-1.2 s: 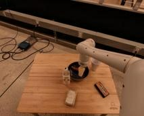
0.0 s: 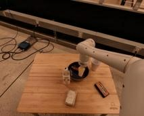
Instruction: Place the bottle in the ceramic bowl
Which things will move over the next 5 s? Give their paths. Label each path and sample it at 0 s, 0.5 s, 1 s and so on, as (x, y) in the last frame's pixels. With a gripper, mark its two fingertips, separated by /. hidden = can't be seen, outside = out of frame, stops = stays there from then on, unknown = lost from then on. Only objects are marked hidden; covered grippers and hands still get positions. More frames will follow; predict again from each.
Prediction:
small clear plastic bottle: (66, 76) (66, 76) (66, 76) (66, 76) (66, 76) (66, 76) (66, 76) (66, 76) (66, 76) (66, 76) (67, 73)
robot's right gripper: (85, 69)/(81, 78) (85, 69)/(81, 78) (85, 69)/(81, 78) (85, 69)/(81, 78) (85, 69)/(81, 78) (83, 68)/(80, 78) (76, 70)/(75, 82) (72, 69)/(72, 82) (67, 69)/(68, 81) (67, 72)/(67, 77) (68, 70)/(68, 71)

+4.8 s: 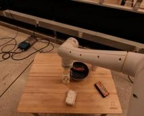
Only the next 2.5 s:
small clear plastic bottle: (66, 75) (69, 70) (73, 65) (77, 65) (77, 67) (77, 68)
robot's right gripper: (67, 73)/(67, 74) (72, 66)/(72, 67) (78, 63)/(78, 64) (84, 63)/(84, 64) (84, 65)/(84, 66) (86, 64)/(83, 72)

